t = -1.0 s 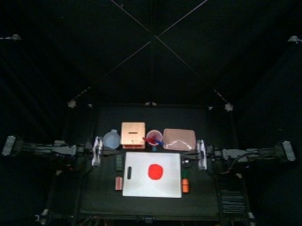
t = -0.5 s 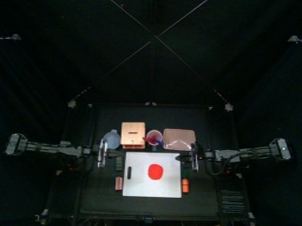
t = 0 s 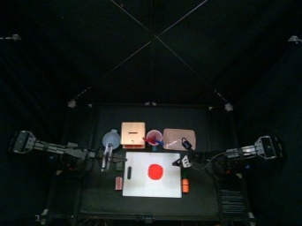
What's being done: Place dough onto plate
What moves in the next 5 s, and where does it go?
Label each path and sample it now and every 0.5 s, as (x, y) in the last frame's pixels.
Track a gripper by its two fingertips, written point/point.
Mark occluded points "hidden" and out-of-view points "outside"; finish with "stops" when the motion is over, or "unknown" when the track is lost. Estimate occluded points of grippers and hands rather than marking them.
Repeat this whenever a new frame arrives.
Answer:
red dough disc: (155, 172) (155, 172) (154, 172) (151, 173) (149, 174) (150, 174) (152, 177) (153, 181) stops
robot's right gripper: (173, 164)/(173, 164) (160, 173)/(166, 169) (156, 172)/(163, 169) (152, 172)/(158, 168) (152, 172)/(156, 169) (152, 171)/(153, 170) (155, 169)/(156, 168) (160, 169)/(161, 168) (153, 179)/(159, 174) (152, 182)/(159, 176) (150, 185)/(156, 178)

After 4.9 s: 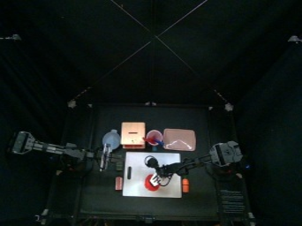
red dough disc: (152, 183) (151, 183) (150, 184) (149, 185) (151, 185) (155, 179) (163, 167) (172, 156) (182, 146) (188, 139) (189, 138)
robot's right gripper: (151, 185)/(157, 178) (150, 186)/(156, 179) (150, 186)/(156, 179) (152, 185)/(156, 180) (153, 183)/(155, 180) (156, 178)/(158, 174) (163, 165)/(165, 162) (177, 142)/(180, 139) (180, 137)/(188, 134) (174, 140)/(181, 136) (166, 162)/(168, 153)

